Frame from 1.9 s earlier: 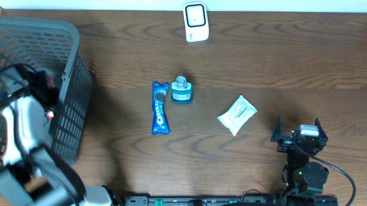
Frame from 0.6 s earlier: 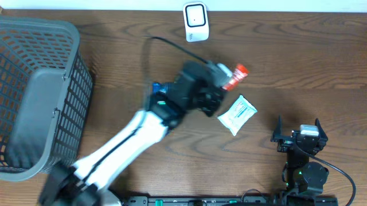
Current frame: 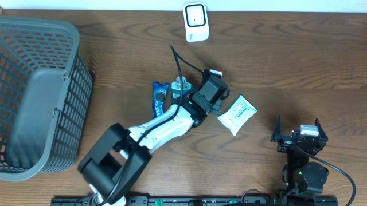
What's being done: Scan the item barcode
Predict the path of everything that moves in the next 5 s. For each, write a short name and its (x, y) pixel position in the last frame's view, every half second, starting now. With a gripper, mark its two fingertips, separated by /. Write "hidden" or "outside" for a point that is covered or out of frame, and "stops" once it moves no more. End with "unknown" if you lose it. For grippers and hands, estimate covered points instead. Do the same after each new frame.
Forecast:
red coffee stick sachet: (210, 91) (208, 98) (207, 101) stops
robot's left gripper: (209, 96)/(210, 96) (197, 97)/(220, 101) (216, 99)/(217, 99) (216, 61)/(247, 76) outside outside outside/(47, 21) (41, 44)/(99, 59) (28, 93)/(94, 106) outside/(77, 171) outside

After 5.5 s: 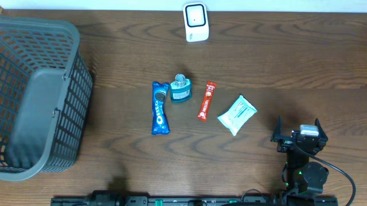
robot's left gripper: outside/(60, 203) (2, 172)/(75, 166) (53, 120)/(105, 123) (87, 107)/(123, 109) (94, 117)/(125, 118) stops
robot's right gripper: (280, 116)/(314, 118) (280, 116)/(314, 118) (280, 116)/(314, 118) (280, 116)/(314, 118) (280, 116)/(314, 118) (280, 116)/(314, 118) (280, 113)/(315, 116) (259, 119)/(289, 111) (255, 111)/(283, 103) (224, 100)/(245, 79) (208, 88)/(221, 62)

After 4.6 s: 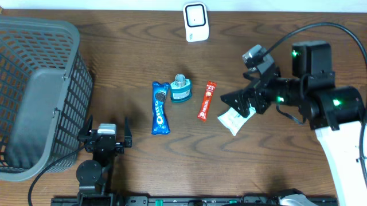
teal mouthwash bottle: (181, 89) (181, 89) (181, 89) (181, 89) (180, 87) (179, 92) (168, 96) (165, 92) (167, 86) hidden hidden
robot's right gripper: (221, 96)/(241, 75) (202, 91)/(212, 64) (188, 100)/(189, 73) (179, 95)/(179, 67) (175, 90)/(174, 82) (177, 95)/(177, 87) (161, 95)/(164, 89) (162, 83)/(165, 79) (167, 72)/(171, 66) (184, 42)/(189, 35) outside

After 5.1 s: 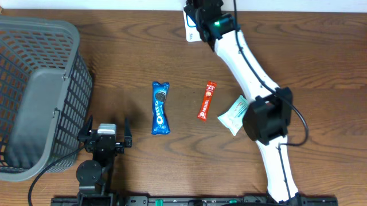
teal mouthwash bottle: hidden hidden (205, 3) (216, 3) (256, 7) (310, 32) hidden hidden (366, 109) stops
robot's right gripper: outside outside outside outside outside (311, 13)/(317, 10) (358, 71)/(366, 70) outside (359, 77)/outside (275, 43)/(299, 51) (201, 63)/(225, 64)

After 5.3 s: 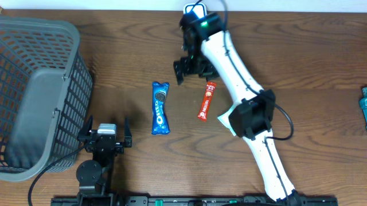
blue Oreo pack: (160, 108) (161, 108) (162, 108) (160, 108) (153, 107) (147, 106) (142, 104) (143, 103) (163, 88) (176, 81) (178, 85)
robot's right gripper: (180, 84)/(206, 81) (157, 105)/(183, 99) (145, 106)/(166, 97) (165, 106)/(169, 105) (163, 113)/(163, 113) (147, 109)/(147, 109) (134, 101)/(134, 101) (133, 100)/(133, 101) (157, 78)/(157, 78) (166, 76)/(166, 76) (164, 71)/(164, 71)

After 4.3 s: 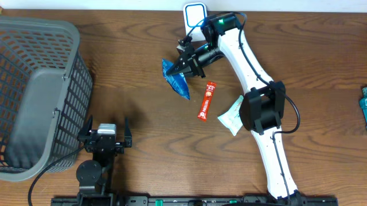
blue Oreo pack: (175, 79) (177, 83) (179, 87) (178, 84) (184, 70) (199, 50) (217, 50) (209, 26) (195, 22) (190, 29) (225, 36)
robot's right gripper: (168, 75)/(168, 75) (164, 71)/(164, 71) (170, 80)/(170, 81) (174, 83)/(174, 83) (168, 70)/(168, 70) (196, 47)/(196, 47) (207, 49)/(207, 49) (208, 12)/(208, 12) (189, 0)/(189, 0) (188, 17)/(188, 17) (213, 38)/(213, 38)

